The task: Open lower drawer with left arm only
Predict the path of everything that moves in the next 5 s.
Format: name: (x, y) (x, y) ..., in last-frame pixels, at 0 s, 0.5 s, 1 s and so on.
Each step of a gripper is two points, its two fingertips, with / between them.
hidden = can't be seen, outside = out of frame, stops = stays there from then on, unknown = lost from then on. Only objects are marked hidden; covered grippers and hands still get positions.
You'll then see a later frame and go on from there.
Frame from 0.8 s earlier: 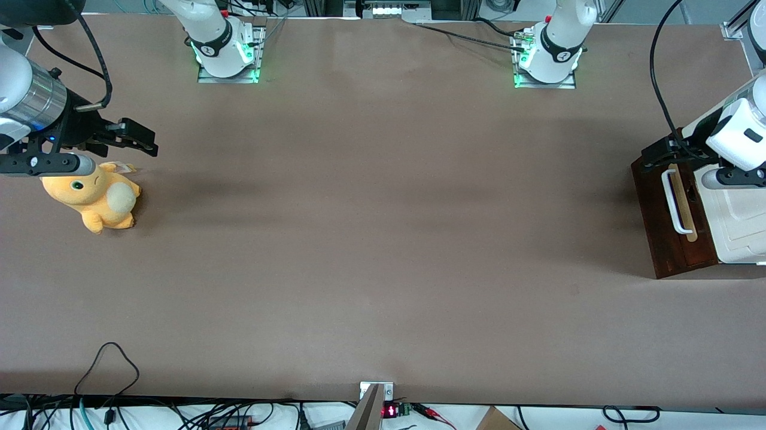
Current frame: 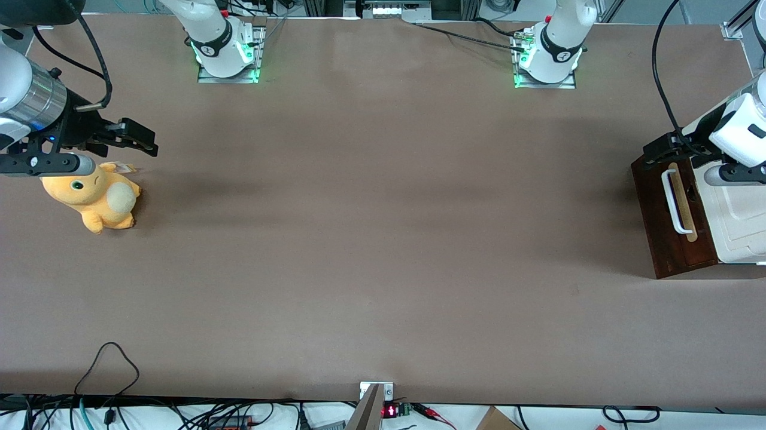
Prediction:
gripper: (644, 165)/(691, 164) (643, 161)/(690, 160) (657, 167)/(710, 165) (649, 178)/(698, 169) (648, 188)/(686, 180) (648, 196)/(682, 189) (656, 200)/(686, 192) (664, 198)/(689, 192) (669, 198)/(688, 192) (673, 197)/(688, 192) (677, 196)/(683, 194)

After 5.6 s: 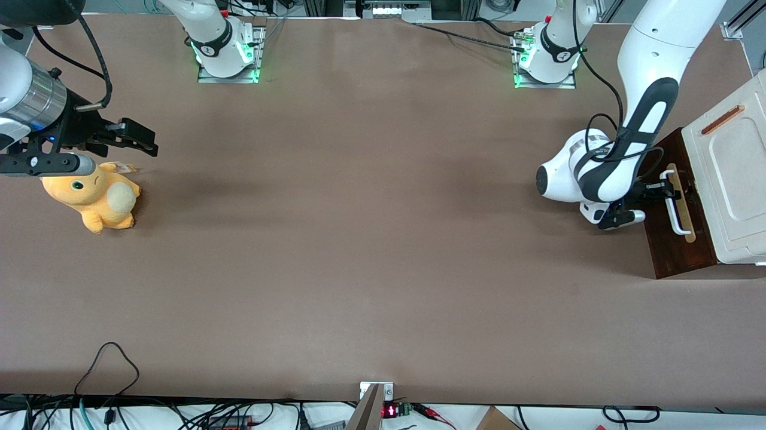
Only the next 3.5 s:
dark wooden drawer with white handle: (715, 203) (686, 204) (671, 204) stops
gripper: (675, 197)/(681, 195) (646, 200)/(651, 199) (626, 202)/(632, 200) (610, 204)/(627, 201) (575, 206)/(614, 196) (599, 187)/(646, 181) (638, 166)/(687, 164) (641, 163)/(691, 162)

